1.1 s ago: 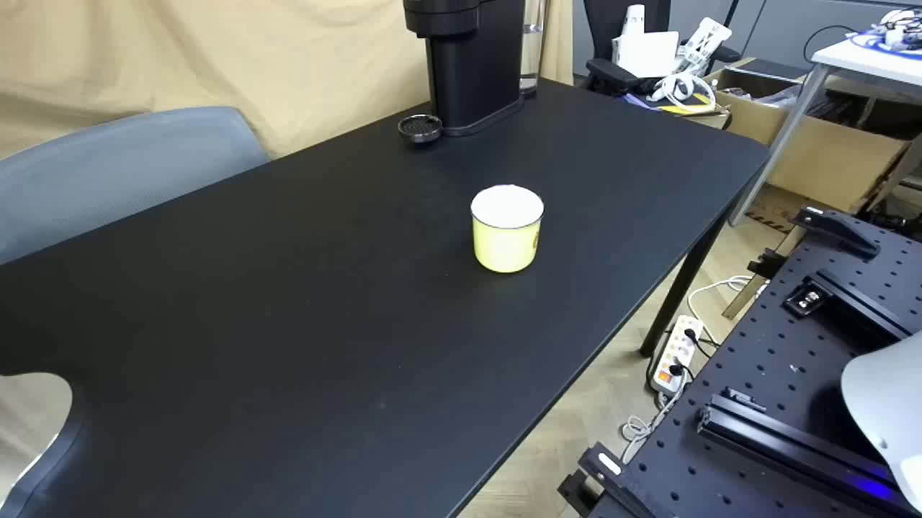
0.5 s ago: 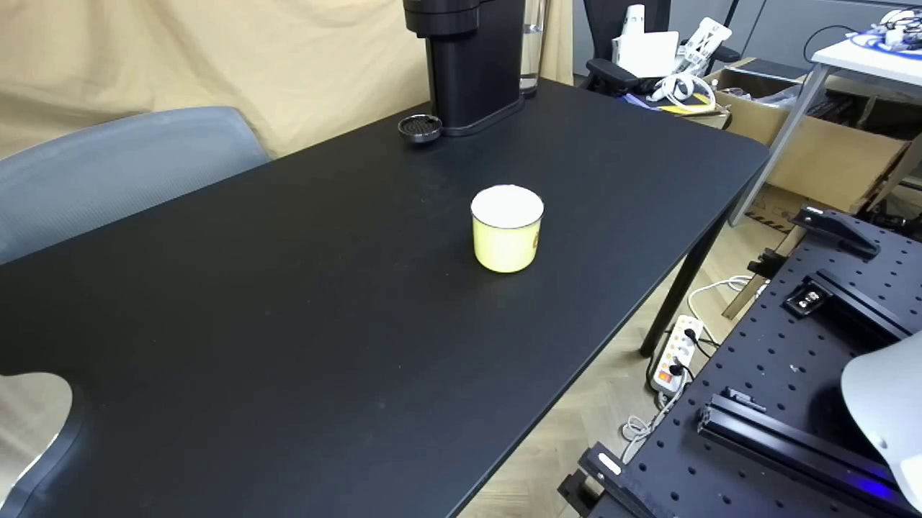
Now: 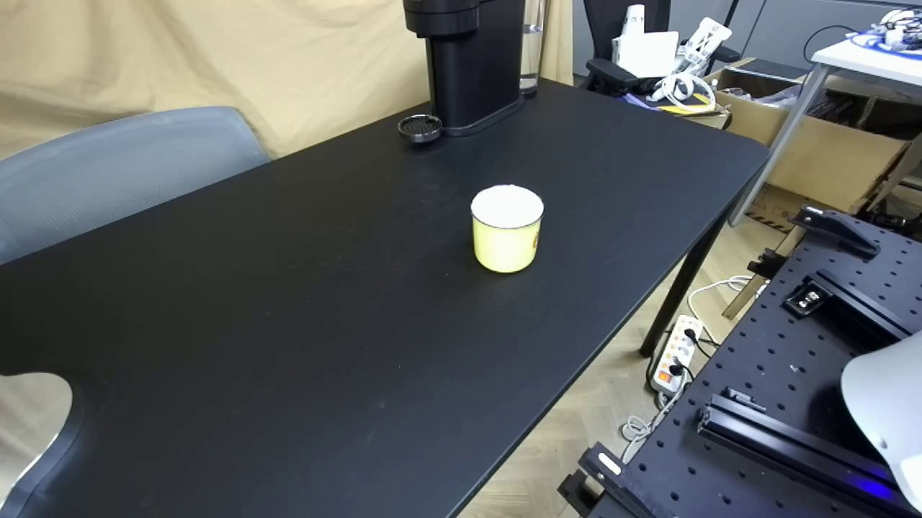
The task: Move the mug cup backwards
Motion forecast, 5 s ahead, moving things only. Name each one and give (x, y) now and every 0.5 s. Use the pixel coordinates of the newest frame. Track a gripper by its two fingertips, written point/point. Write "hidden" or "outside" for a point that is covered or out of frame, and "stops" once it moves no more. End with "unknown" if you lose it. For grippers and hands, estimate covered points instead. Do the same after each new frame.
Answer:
gripper: outside (437, 26)/(374, 39) (432, 83)/(377, 107) (444, 120)/(395, 149) (463, 185)/(421, 218) (466, 191)/(424, 227) (500, 199)/(456, 235) (514, 213)/(470, 248) (519, 215)/(480, 250) (508, 230)/(490, 247) (500, 235)/(496, 239)

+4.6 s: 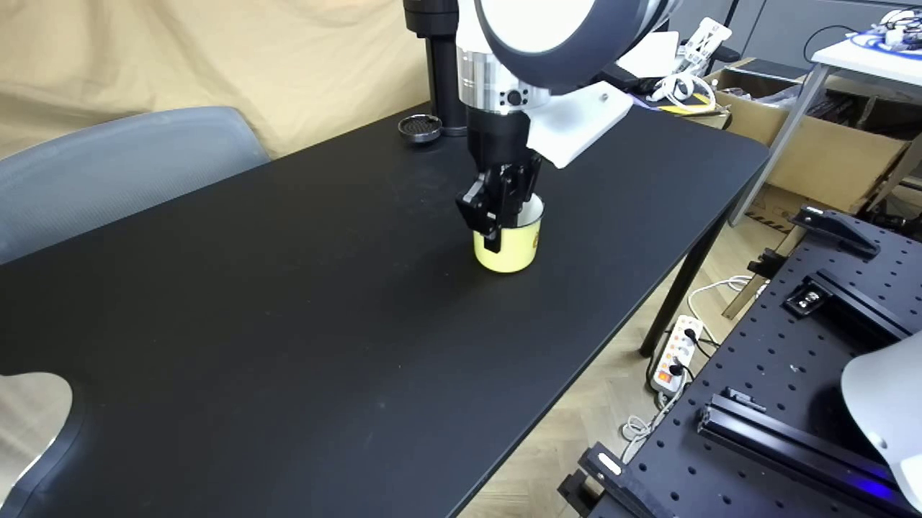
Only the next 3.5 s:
yellow mug: (507, 229) (512, 223) (506, 200) (469, 150) (444, 149) (433, 168) (427, 179) (425, 178)
gripper: (506, 232)/(492, 245) (500, 235)/(496, 239) (492, 208)/(487, 212) (452, 144)/(448, 147) (426, 150)/(422, 153) (417, 174)/(413, 178) (414, 182)/(408, 187) (411, 159)/(388, 179)

